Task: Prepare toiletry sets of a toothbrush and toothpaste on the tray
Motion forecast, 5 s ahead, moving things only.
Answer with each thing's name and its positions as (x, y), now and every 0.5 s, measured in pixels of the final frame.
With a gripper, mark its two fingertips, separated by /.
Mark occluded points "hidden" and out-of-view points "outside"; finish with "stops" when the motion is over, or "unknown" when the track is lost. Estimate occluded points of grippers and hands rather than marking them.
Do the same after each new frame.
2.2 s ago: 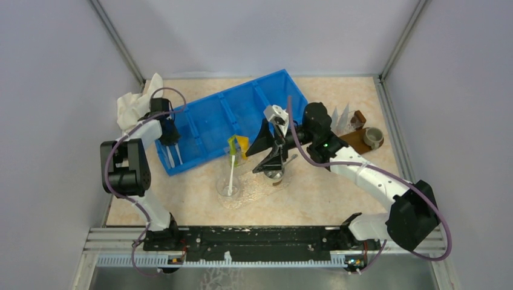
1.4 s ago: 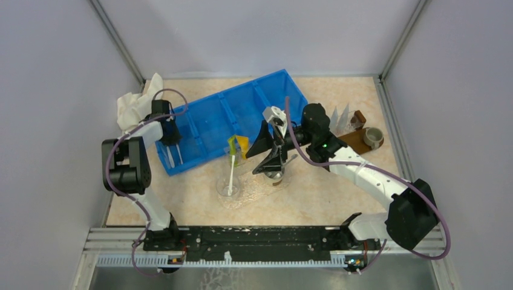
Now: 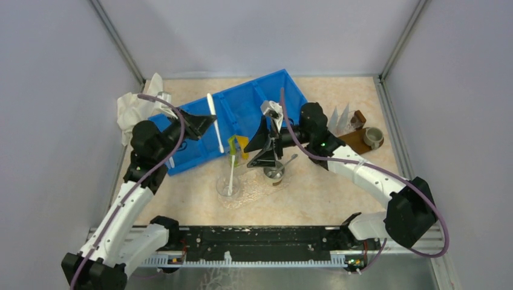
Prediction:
white toothbrush: (216, 123) (239, 123) (253, 126) (267, 137) (277, 153) (281, 166) (283, 170) (278, 163) (268, 146) (260, 124) (266, 95)
robot's left gripper: (214, 115)/(214, 115) (240, 118)/(240, 118) (239, 120)/(249, 122) (216, 130)/(232, 139) (239, 148)/(250, 155) (265, 162)/(270, 166) (285, 170)/(290, 172) (288, 173)/(288, 173) (265, 166)/(266, 166) (262, 138)/(263, 138) (267, 104)/(268, 104)
robot's right gripper: (246, 165)/(243, 151) (241, 150)/(243, 142) (244, 147)/(244, 147) (266, 145)/(266, 144) (284, 160)/(284, 159) (295, 158)/(295, 157) (298, 150)/(297, 150) (302, 157)/(295, 145) (296, 180)/(290, 148) (288, 166)/(285, 137) (299, 136)/(300, 112)

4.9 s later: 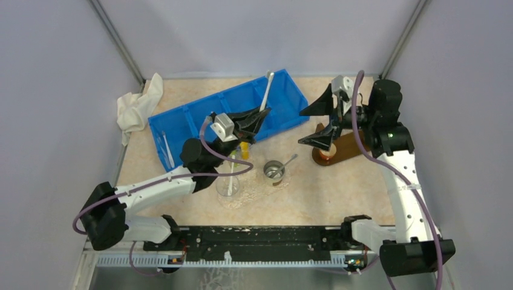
white toothbrush: (266, 95) (268, 99) (273, 102) (292, 109) (305, 114) (318, 116) (333, 117) (334, 125) (333, 130) stops
robot's left gripper: (269, 106)/(269, 107) (269, 114)/(270, 114) (276, 118)/(276, 119) (291, 125)/(292, 125) (304, 133)/(304, 134) (282, 120)/(293, 139) (238, 106)/(260, 124) (230, 104)/(254, 119) stops
robot's right gripper: (298, 139)/(299, 113) (298, 134)/(298, 114) (297, 129)/(297, 112) (294, 125)/(295, 111) (296, 120)/(296, 120) (306, 119)/(306, 118) (330, 114)/(331, 113) (330, 125)/(330, 124) (328, 131)/(329, 131) stops

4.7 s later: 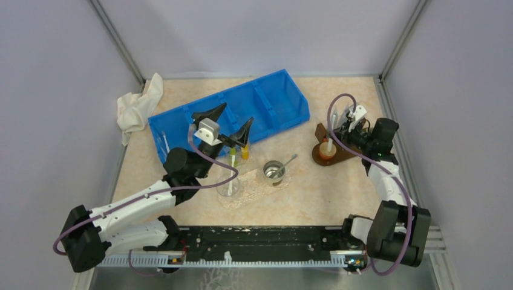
white toothbrush: (332, 132) (332, 132) (329, 133) (319, 138) stops
robot's left gripper: (228, 103)/(252, 117) (227, 103)/(251, 116) (227, 102)/(251, 116) (227, 102)/(251, 116) (216, 98)/(240, 109) (196, 105)/(204, 104) (168, 126)/(177, 122) (162, 138)/(173, 135) (157, 140)/(168, 137) (158, 140)/(164, 137) (169, 141)/(171, 140)
robot's right gripper: (328, 132)/(329, 132) (327, 134)/(327, 133) (325, 135)/(327, 134) (322, 138)/(323, 136) (320, 137)/(326, 132) (314, 137)/(322, 126) stops

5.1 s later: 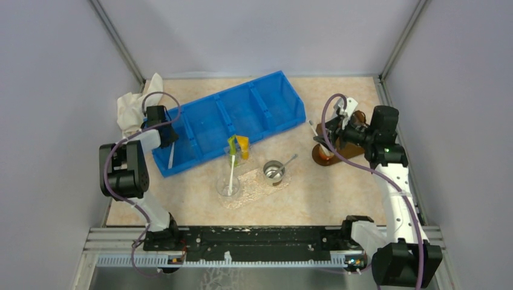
white toothbrush: (172, 151) (172, 149) (172, 147) (175, 147) (174, 149) (173, 149) (173, 149) (174, 146) (176, 141) (181, 133) (181, 128)
robot's left gripper: (170, 141)/(175, 139) (170, 137)/(176, 135) (172, 133)/(174, 132) (171, 135)/(171, 135) (169, 134)/(169, 134) (167, 131)/(167, 131) (165, 128)/(165, 128) (162, 122)/(162, 122) (165, 118)/(165, 118) (170, 113)/(170, 113) (173, 104)/(173, 104)
robot's right gripper: (314, 137)/(322, 125) (314, 137)/(322, 125) (314, 137)/(322, 125) (314, 137)/(322, 125) (312, 137)/(320, 125) (310, 138)/(317, 126) (293, 145)/(296, 132) (238, 143)/(237, 130) (199, 135)/(199, 127) (182, 129)/(184, 121) (181, 126)/(185, 118)

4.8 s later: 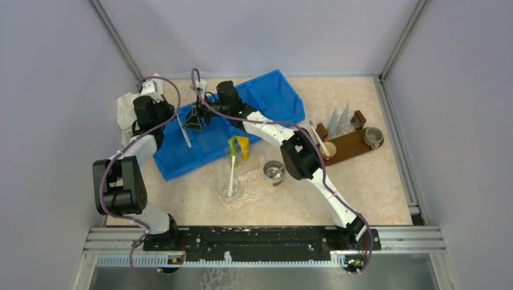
white toothbrush: (183, 129) (178, 127) (176, 125) (177, 122) (179, 120) (181, 121) (214, 118) (312, 95) (357, 115) (372, 127) (378, 121)
robot's left gripper: (173, 106)/(173, 106) (175, 102)/(175, 102) (175, 101)/(175, 101) (179, 99)/(179, 99) (185, 99)/(185, 99) (181, 97)/(188, 97) (145, 83)/(169, 89) (167, 105)/(186, 114) (179, 130)/(199, 138) (178, 140)/(199, 147) (177, 141)/(198, 148)
robot's right gripper: (181, 128)/(184, 120) (180, 120)/(184, 111) (180, 120)/(185, 113) (178, 114)/(184, 107) (178, 111)/(183, 106) (177, 111)/(177, 111) (190, 107)/(190, 107) (322, 83)/(323, 82) (363, 99)/(364, 99) (373, 115)/(373, 114) (381, 108)/(382, 107)

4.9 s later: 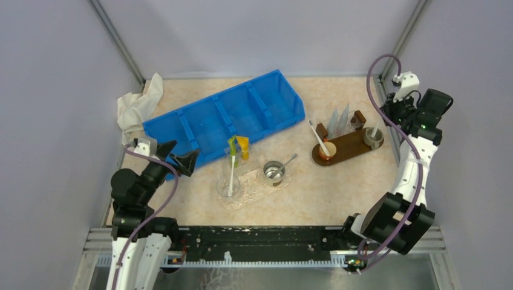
white toothbrush: (378, 121) (379, 121) (380, 122) (380, 122) (379, 123) (375, 122) (370, 122) stops
robot's left gripper: (177, 140)/(198, 148) (177, 141)/(199, 149) (177, 141)/(199, 149) (177, 141)/(199, 149) (177, 141)/(199, 149) (177, 141)/(199, 149) (177, 141)/(199, 149) (177, 141)/(199, 149) (180, 136)/(200, 142) (151, 84)/(174, 96) (150, 80)/(173, 94)
robot's right gripper: (380, 109)/(381, 109) (383, 108)/(384, 108) (380, 113)/(381, 113) (379, 114)/(380, 114) (377, 115)/(379, 114) (375, 115)/(377, 114) (368, 114)/(370, 113) (365, 118)/(367, 117) (354, 110)/(377, 99) (357, 72)/(387, 56) (358, 76)/(395, 59)

